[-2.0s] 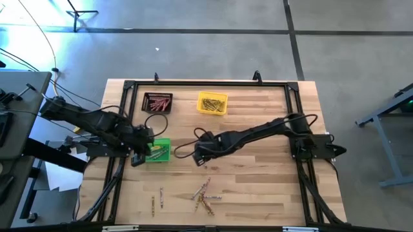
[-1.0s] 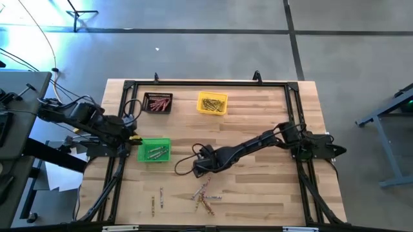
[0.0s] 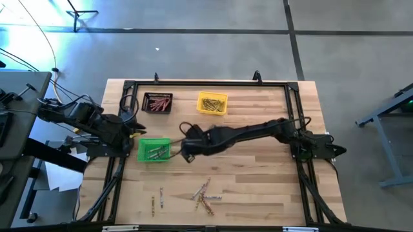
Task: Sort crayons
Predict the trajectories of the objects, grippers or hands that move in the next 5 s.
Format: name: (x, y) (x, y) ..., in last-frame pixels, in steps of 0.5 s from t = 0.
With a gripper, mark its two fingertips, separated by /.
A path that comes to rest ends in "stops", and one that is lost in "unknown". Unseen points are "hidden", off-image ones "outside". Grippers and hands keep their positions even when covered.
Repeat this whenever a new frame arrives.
green crayon: hidden (185, 124) (184, 123) (182, 124) (179, 125) (180, 125) (174, 129) (153, 146) (154, 147) hidden hidden
robot's left gripper: (146, 129)/(146, 132) (168, 128)/(168, 131) (179, 125)/(179, 130) (182, 121)/(182, 128) (182, 116)/(183, 122) (183, 121)/(183, 122) (178, 126)/(178, 127) (152, 144)/(153, 145) (156, 149)/(157, 151) (166, 146)/(165, 148) (166, 146)/(166, 148)
robot's right gripper: (195, 143)/(196, 143) (191, 132)/(192, 131) (189, 130)/(189, 129) (186, 130)/(186, 130) (183, 131)/(183, 131) (183, 130)/(183, 130) (186, 135)/(191, 132) (188, 134)/(194, 130) (197, 143)/(202, 139) (204, 177)/(209, 175) (209, 182)/(215, 184)

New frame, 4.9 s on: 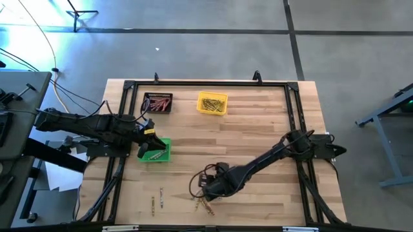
red crayon: hidden hidden (206, 187) (207, 188) (209, 191) hidden hidden hidden (193, 118) (191, 118) (189, 118)
robot's left gripper: (166, 146)/(165, 148) (166, 146)/(166, 148) (166, 146)/(166, 148) (167, 142)/(167, 145) (167, 142)/(167, 144) (167, 142)/(167, 144) (168, 140)/(167, 143) (175, 126)/(175, 129) (186, 117)/(187, 123) (190, 115)/(190, 120) (190, 111)/(191, 117)
robot's right gripper: (209, 182)/(214, 184) (204, 184)/(209, 185) (211, 179)/(214, 179) (210, 182)/(213, 182) (211, 190)/(214, 191) (218, 187)/(219, 187) (209, 166)/(210, 166) (206, 132)/(206, 132) (193, 120)/(194, 120) (190, 121)/(190, 121) (188, 122)/(188, 122)

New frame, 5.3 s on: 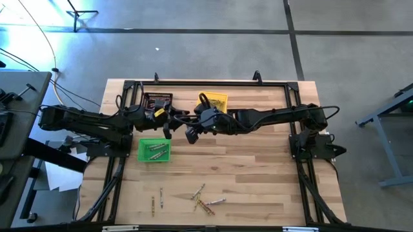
red crayon: (188, 118) (187, 118) hidden hidden hidden hidden hidden (159, 104) stops
robot's left gripper: (190, 113)/(191, 118) (190, 116)/(190, 116) (178, 103)/(178, 103) (160, 92)/(161, 92) (163, 92)/(165, 92) (182, 119)/(183, 120) (163, 181)/(163, 182) (148, 200)/(149, 202) (152, 200)/(154, 201) (153, 204)/(156, 205) (153, 205)/(156, 206)
robot's right gripper: (186, 121)/(186, 121) (186, 122)/(187, 121) (197, 121)/(201, 118) (201, 122)/(206, 118) (206, 124)/(210, 120) (219, 128)/(223, 124) (219, 128)/(223, 124) (219, 130)/(223, 126) (225, 130)/(229, 126) (228, 126)/(231, 121) (229, 120)/(231, 115)

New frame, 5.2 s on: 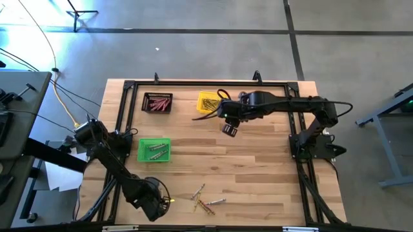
robot's left gripper: (151, 204)/(154, 205) (150, 202)/(153, 202) (150, 200)/(153, 201) (150, 197)/(152, 197) (158, 188)/(158, 188) (177, 134)/(177, 134) (201, 91)/(201, 91) (208, 92)/(208, 92) (208, 94)/(210, 96) (216, 131)/(215, 132) (170, 197)/(170, 199)
robot's right gripper: (229, 118)/(232, 113) (229, 118)/(231, 113) (229, 118)/(231, 113) (229, 118)/(231, 112) (229, 117)/(231, 111) (241, 98)/(244, 93) (245, 85)/(249, 81) (240, 80)/(244, 76) (241, 79)/(245, 75) (247, 94)/(252, 91) (236, 116)/(239, 111)

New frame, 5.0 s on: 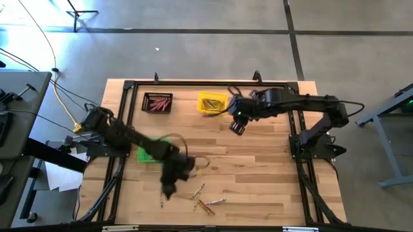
robot's left gripper: (170, 197)/(170, 199) (165, 189)/(167, 191) (161, 195)/(164, 197) (157, 196)/(161, 197) (159, 195)/(162, 196) (159, 197)/(163, 197) (160, 196)/(162, 196) (168, 194)/(168, 194) (166, 158)/(166, 158) (161, 141)/(161, 141) (161, 144)/(161, 144)
robot's right gripper: (236, 116)/(239, 111) (228, 135)/(231, 130) (227, 147)/(230, 142) (228, 148)/(230, 143) (227, 146)/(229, 140) (226, 146)/(228, 140) (226, 146)/(227, 140) (227, 146)/(228, 140) (232, 130)/(234, 124) (242, 115)/(244, 109) (242, 115)/(245, 109)

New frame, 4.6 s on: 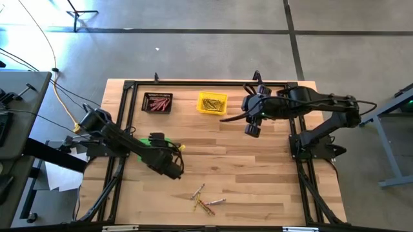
robot's left gripper: (162, 142)/(162, 142) (160, 145)/(160, 145) (158, 145)/(162, 146) (173, 155)/(175, 159) (169, 166)/(169, 170) (158, 183)/(158, 187) (143, 198)/(141, 203) stops
robot's right gripper: (243, 115)/(245, 109) (243, 115)/(246, 109) (245, 125)/(247, 119) (235, 138)/(239, 134) (232, 167)/(233, 161) (214, 176)/(215, 170) (218, 209)/(217, 203) (215, 207)/(213, 201) (214, 204)/(213, 198) (219, 201)/(219, 200) (218, 202)/(218, 202)

